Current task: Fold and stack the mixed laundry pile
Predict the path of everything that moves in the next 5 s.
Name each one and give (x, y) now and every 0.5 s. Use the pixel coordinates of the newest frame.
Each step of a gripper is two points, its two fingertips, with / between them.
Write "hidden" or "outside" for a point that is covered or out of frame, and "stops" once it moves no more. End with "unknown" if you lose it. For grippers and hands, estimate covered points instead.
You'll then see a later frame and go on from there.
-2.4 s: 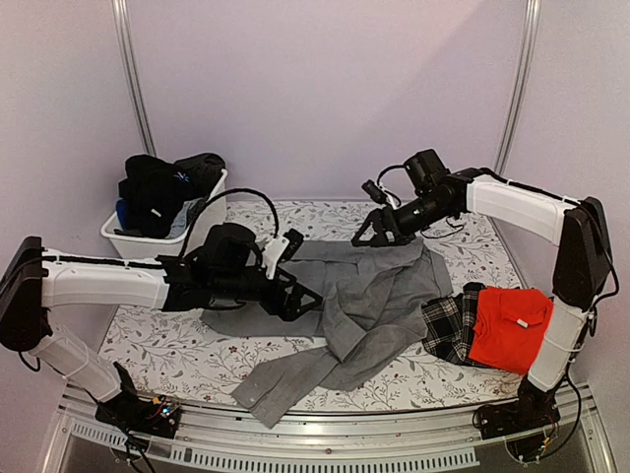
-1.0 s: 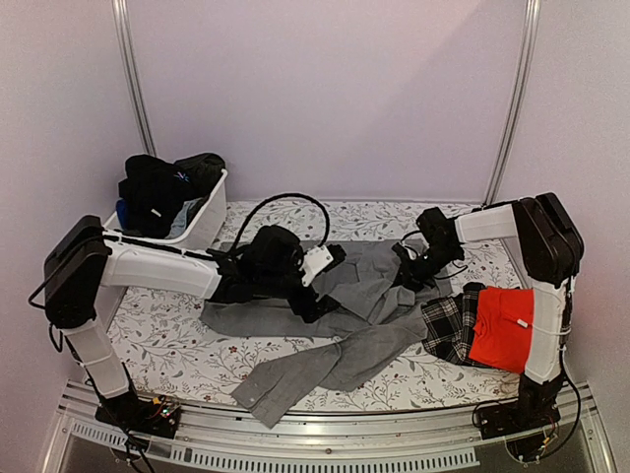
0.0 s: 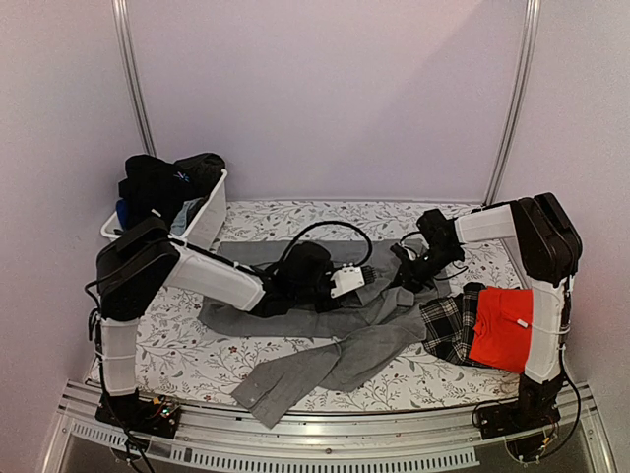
robot's left gripper: (348, 279)/(350, 287) (355, 252)/(355, 252) (359, 263)/(359, 263) (362, 285)/(362, 285) (356, 292)/(356, 292) (351, 298)/(351, 298) (352, 264)/(352, 264) (357, 261)/(357, 261) (362, 257)/(362, 257) stops
robot's right gripper: (389, 294)/(389, 294) (390, 241)/(406, 250) (393, 212)/(405, 223) (379, 240)/(393, 248) (378, 235)/(390, 241) (384, 253)/(396, 257) (417, 224)/(429, 228) (416, 244)/(425, 248) (413, 246)/(425, 252) (417, 252)/(427, 257) (417, 260)/(425, 264)

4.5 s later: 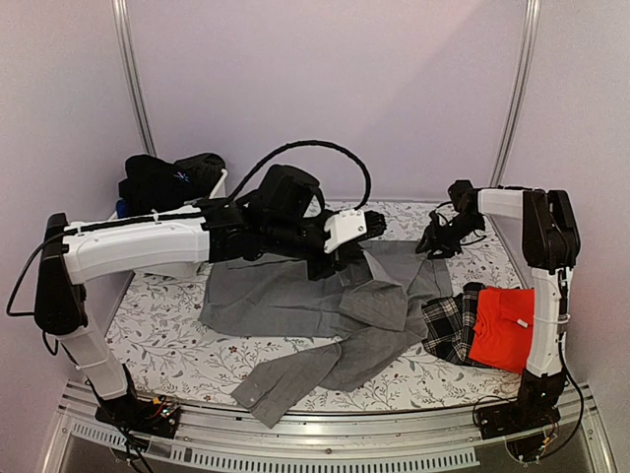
gray long-sleeve shirt: (336, 309) (336, 309) (336, 309) (336, 309) (336, 307) (336, 299) (336, 302) (336, 305) (337, 306) (336, 305) (333, 293)
robot's left gripper: (363, 254)/(363, 254) (363, 255)/(363, 255) (363, 252)/(363, 252) (356, 240)/(356, 240) (355, 239)/(355, 239) (310, 189)/(310, 189) (267, 230)/(267, 230) (238, 253)/(247, 253) (237, 238)/(251, 240) (243, 257)/(251, 258) (232, 240)/(241, 240)
robot's right gripper: (416, 251)/(427, 257) (417, 260)/(425, 264) (418, 249)/(418, 249) (416, 250)/(421, 253) (407, 224)/(418, 228) (393, 256)/(403, 259) (403, 248)/(418, 254) (397, 229)/(412, 234) (394, 253)/(410, 257) (395, 265)/(411, 267) (391, 249)/(407, 250)

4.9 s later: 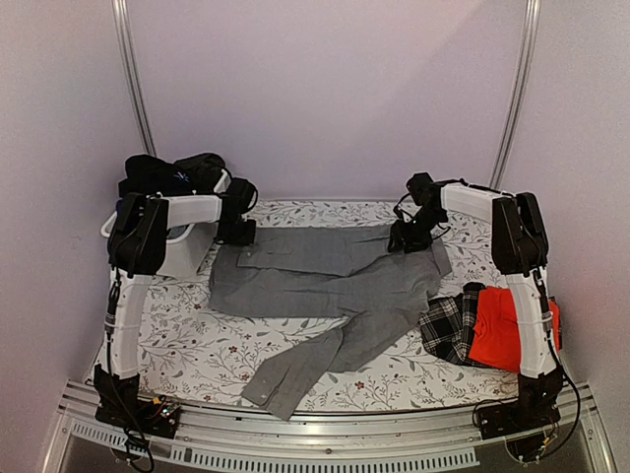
gray long-sleeve shirt: (333, 294) (333, 291) (334, 291) (334, 291) (334, 291) (335, 290) (334, 287) (334, 286) (335, 283) (338, 272) (339, 266)
robot's left gripper: (235, 240)/(243, 241) (238, 223)/(260, 228) (265, 268)/(283, 279) (272, 326)/(286, 343) (276, 349)/(289, 365) (286, 359)/(290, 370) (209, 286)/(233, 282) (207, 319)/(224, 306) (216, 300)/(216, 300) (213, 274)/(213, 274) (222, 255)/(222, 255)
robot's right gripper: (391, 251)/(407, 252) (385, 236)/(405, 239) (375, 277)/(392, 270) (374, 307)/(391, 293) (380, 312)/(386, 306) (385, 291)/(385, 291) (403, 289)/(403, 289) (403, 283)/(403, 283) (405, 280)/(405, 280) (424, 245)/(424, 245) (421, 214)/(421, 214)

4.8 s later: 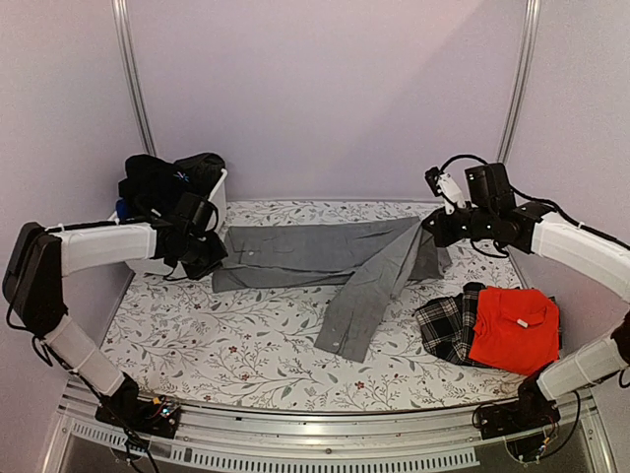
robot's left gripper: (219, 263)/(219, 263) (225, 255)/(225, 255) (226, 256)/(229, 255) (206, 252)/(232, 250) (197, 289)/(220, 296) (200, 277)/(221, 291) (214, 286)/(227, 302) (216, 287)/(216, 287) (208, 267)/(222, 288) (317, 292)/(325, 316) (332, 319)/(343, 338)
robot's right gripper: (424, 223)/(425, 223) (418, 225)/(418, 225) (406, 216)/(406, 216) (404, 239)/(426, 233) (424, 265)/(446, 265) (427, 275)/(439, 275) (436, 272)/(436, 272) (441, 270)/(441, 270) (433, 271)/(448, 271) (428, 243)/(448, 245) (425, 232)/(443, 234)

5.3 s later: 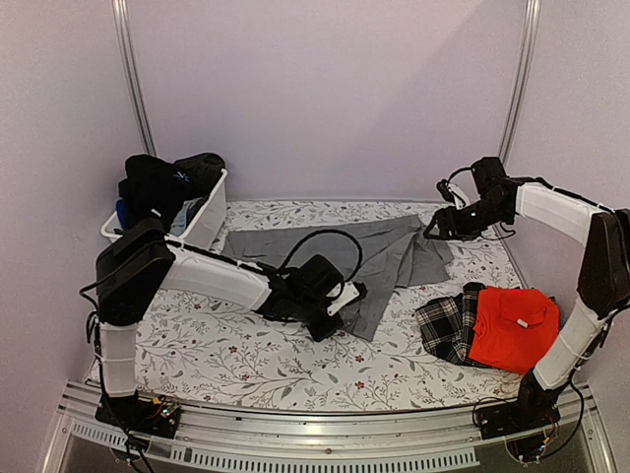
gray long-sleeve shirt: (339, 265) (336, 258) (337, 255) (337, 254) (338, 252) (340, 247) (341, 246) (336, 254) stops
robot's left gripper: (336, 324)/(337, 325) (339, 241)/(339, 241) (337, 204)/(337, 204) (340, 200)/(340, 200) (314, 194)/(330, 195) (260, 181)/(290, 179) (251, 193)/(282, 192) (238, 196)/(268, 192) (229, 196)/(258, 190) (225, 204)/(254, 197) (220, 213)/(249, 206)
robot's right gripper: (425, 235)/(443, 235) (410, 221)/(426, 214) (388, 223)/(400, 198) (356, 216)/(368, 199) (356, 179)/(356, 179) (364, 141)/(364, 141) (371, 137)/(372, 137) (349, 194)/(349, 194) (324, 200)/(324, 200) (293, 218)/(293, 218) (278, 218)/(281, 218)

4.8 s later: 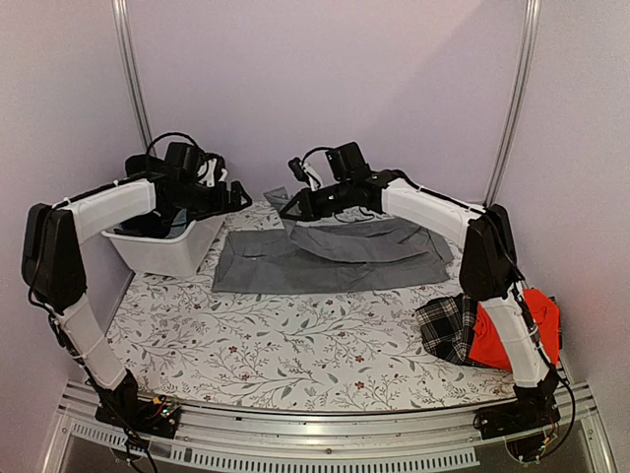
gray long-sleeve shirt: (332, 255) (332, 256) (333, 258) (333, 258) (333, 258) (333, 258) (333, 258) (333, 268) (335, 276) (335, 277) (340, 285)
robot's left gripper: (222, 210)/(250, 203) (216, 214)/(244, 206) (242, 224)/(271, 222) (288, 247)/(321, 258) (210, 256)/(244, 265) (235, 248)/(259, 250) (243, 253)/(265, 257) (274, 298)/(290, 308) (273, 234)/(302, 243) (276, 279)/(289, 285) (293, 323)/(307, 333)
robot's right gripper: (281, 216)/(282, 216) (270, 224)/(288, 224) (328, 225)/(347, 230) (371, 239)/(386, 244) (376, 261)/(389, 264) (366, 251)/(377, 252) (351, 270)/(358, 270) (366, 248)/(373, 249) (369, 237)/(379, 237) (352, 270)/(361, 271) (348, 266)/(357, 266)

